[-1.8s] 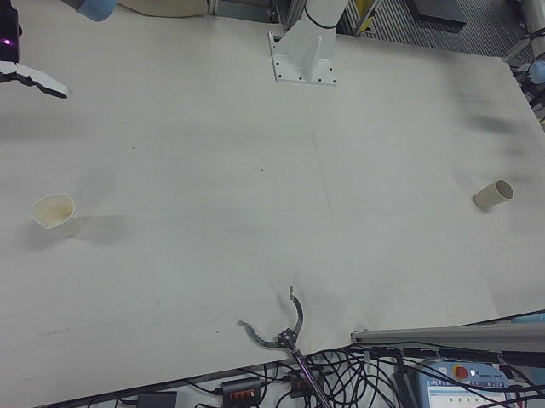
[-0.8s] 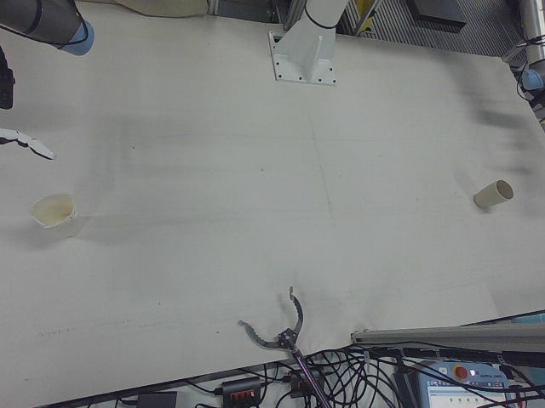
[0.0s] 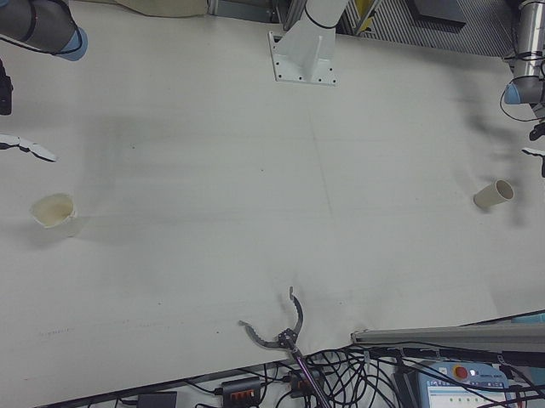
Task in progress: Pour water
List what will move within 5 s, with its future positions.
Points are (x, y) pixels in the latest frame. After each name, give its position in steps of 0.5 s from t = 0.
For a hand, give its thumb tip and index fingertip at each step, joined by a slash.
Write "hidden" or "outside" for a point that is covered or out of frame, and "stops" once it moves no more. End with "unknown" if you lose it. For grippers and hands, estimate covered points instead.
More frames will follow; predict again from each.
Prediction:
crumpled white paper cup: (56, 215) (56, 215) (56, 215) (56, 215) (56, 215) (56, 215) (56, 215) (56, 215) (62, 215) (76, 215) (90, 216)
beige cylindrical cup: (493, 194) (493, 194) (493, 194) (493, 194) (494, 192) (495, 191) (483, 186) (467, 181) (459, 178) stops
left robot hand: (56, 160)/(0, 232) (55, 155)/(0, 228) (55, 151)/(0, 223) (44, 146)/(0, 218) outside outside outside outside (46, 187)/(25, 241) (70, 192)/(62, 240) (95, 196)/(99, 239)
right robot hand: (522, 150)/(543, 197) (505, 161)/(531, 209) (487, 172)/(516, 221) (476, 179)/(507, 226) (476, 181)/(501, 214) (477, 183)/(495, 202) (466, 179)/(482, 195) (452, 173)/(467, 189) (444, 170)/(459, 186) (446, 171)/(461, 187) (447, 173)/(463, 189)

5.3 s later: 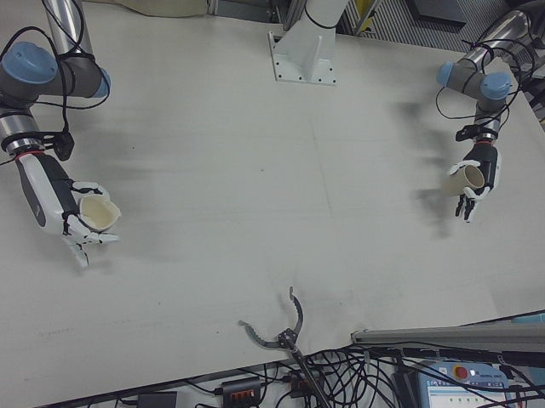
crumpled white paper cup: (98, 216) (171, 188) (215, 171) hidden hidden hidden hidden hidden (2, 139) hidden hidden
beige cylindrical cup: (462, 181) (424, 176) (391, 169) (365, 160) (339, 151) (344, 152) (394, 165) (444, 179) (480, 187) (498, 190) (513, 192)
left robot hand: (108, 199)/(118, 238) (178, 168)/(210, 215) (232, 147)/(281, 191) (264, 139)/(320, 167) (295, 132)/(358, 143) (313, 127)/(381, 129) outside outside outside outside outside
right robot hand: (448, 173)/(464, 190) (410, 166)/(423, 183) (377, 158)/(388, 177) (352, 151)/(365, 171) (327, 143)/(342, 164) (332, 144)/(348, 165) (381, 157)/(396, 176) (430, 170)/(444, 188) (465, 179)/(479, 195) (482, 182)/(497, 196) (497, 184)/(513, 198)

